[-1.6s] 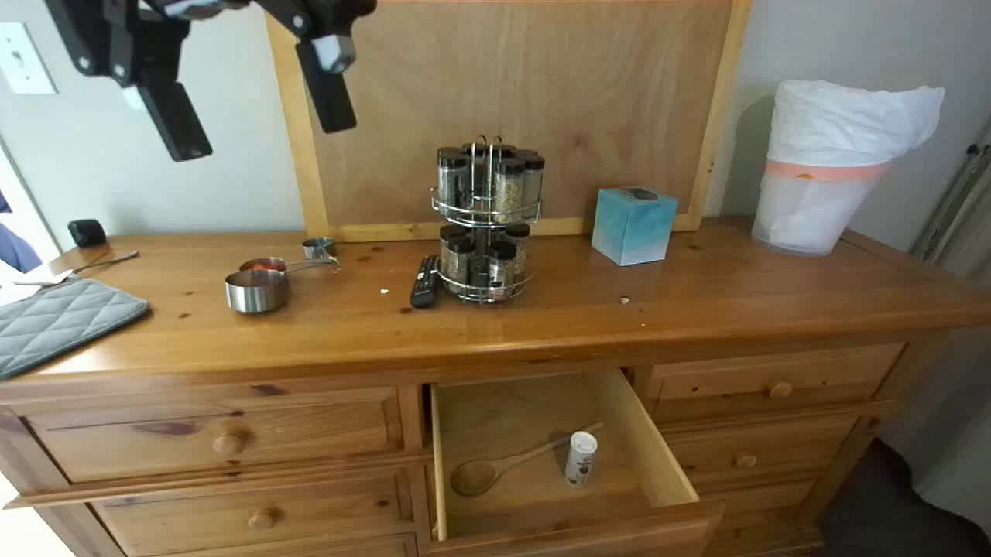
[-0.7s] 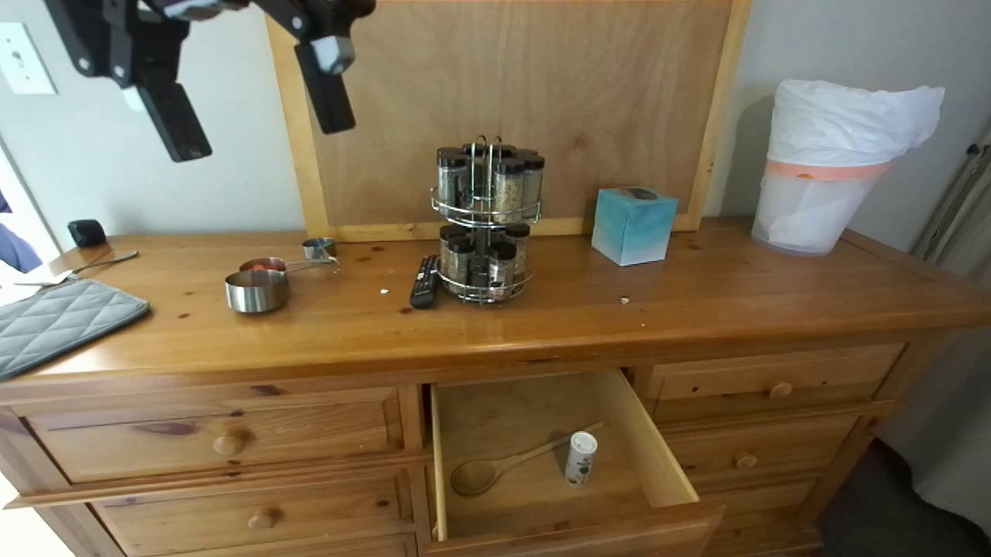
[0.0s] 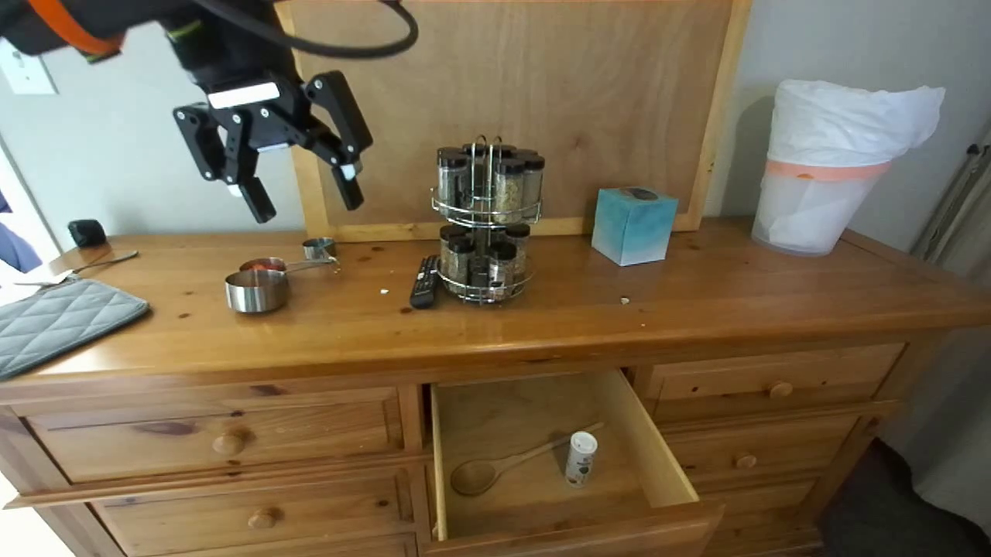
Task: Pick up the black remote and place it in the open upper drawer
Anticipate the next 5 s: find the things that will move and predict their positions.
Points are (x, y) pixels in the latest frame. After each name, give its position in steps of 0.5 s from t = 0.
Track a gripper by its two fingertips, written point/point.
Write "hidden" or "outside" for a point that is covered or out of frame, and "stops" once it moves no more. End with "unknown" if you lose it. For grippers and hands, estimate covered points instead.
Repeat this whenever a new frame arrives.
black remote: (424, 282) (424, 282) (424, 282) (424, 282) (424, 282) (424, 282) (424, 282) (424, 282) (424, 282) (417, 282) (401, 280)
gripper: (357, 203)/(276, 217) (387, 223)/(326, 227) (407, 233)/(352, 236) (407, 232)/(353, 235) (417, 265)/(366, 263) (428, 287)/(380, 282) (436, 288)/(390, 284) (439, 290)/(397, 285) (431, 293)/(407, 289) (423, 290)/(401, 287) (412, 289)/(390, 286)

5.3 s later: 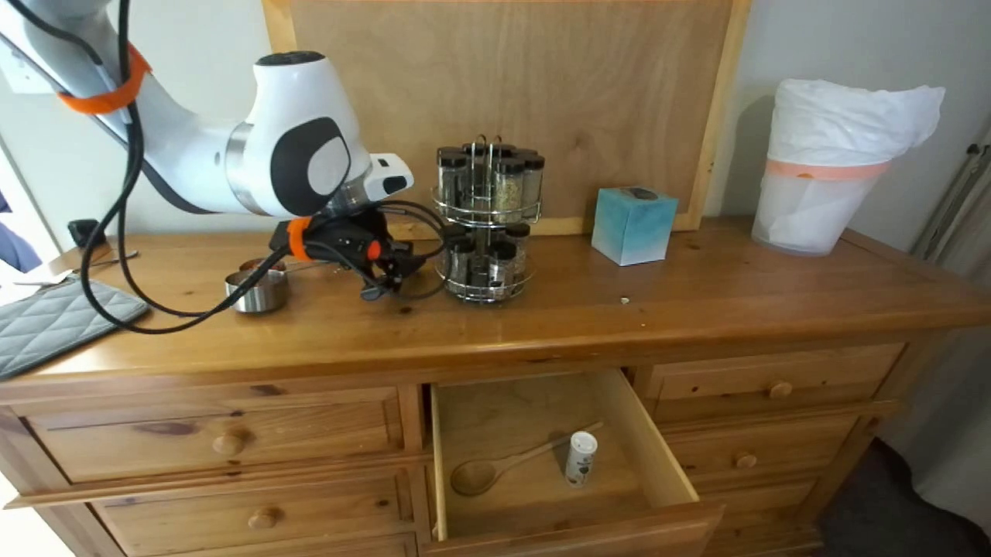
black remote: (392, 278) (371, 292) (418, 317) (499, 349) (522, 393) (523, 406) (516, 415) (504, 429) stops
gripper: (397, 289)/(375, 285) (373, 301)/(348, 296) (405, 327)/(381, 314) (495, 371)/(471, 347) (512, 431)/(494, 401) (508, 428)/(491, 398) (494, 438)/(478, 410) (494, 453)/(479, 428) (494, 450)/(479, 429) (494, 446)/(480, 427) (497, 457)/(483, 437)

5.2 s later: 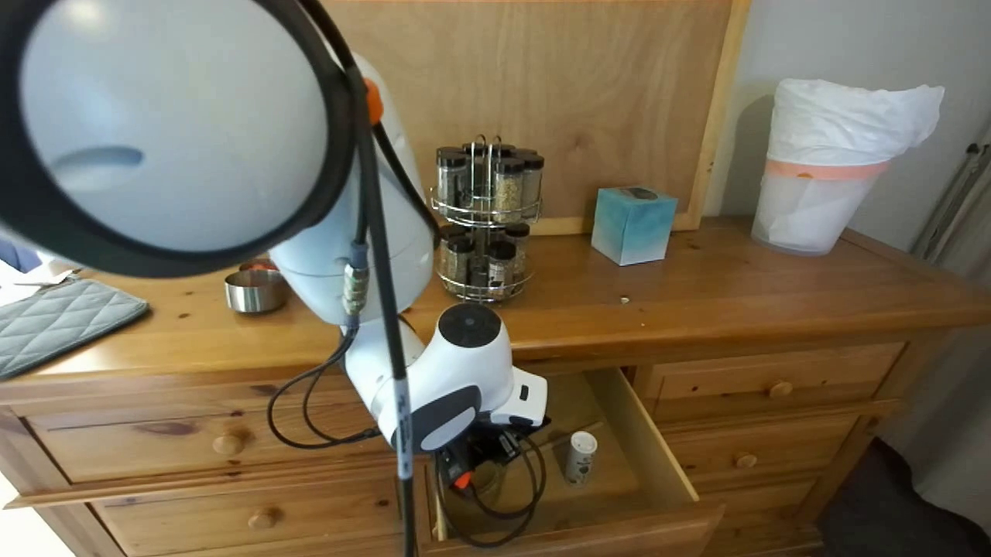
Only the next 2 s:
gripper: (500, 457)/(485, 435) (522, 475)/(492, 433) (536, 478)/(498, 437) (535, 463)/(484, 431) (513, 423)/(450, 402)

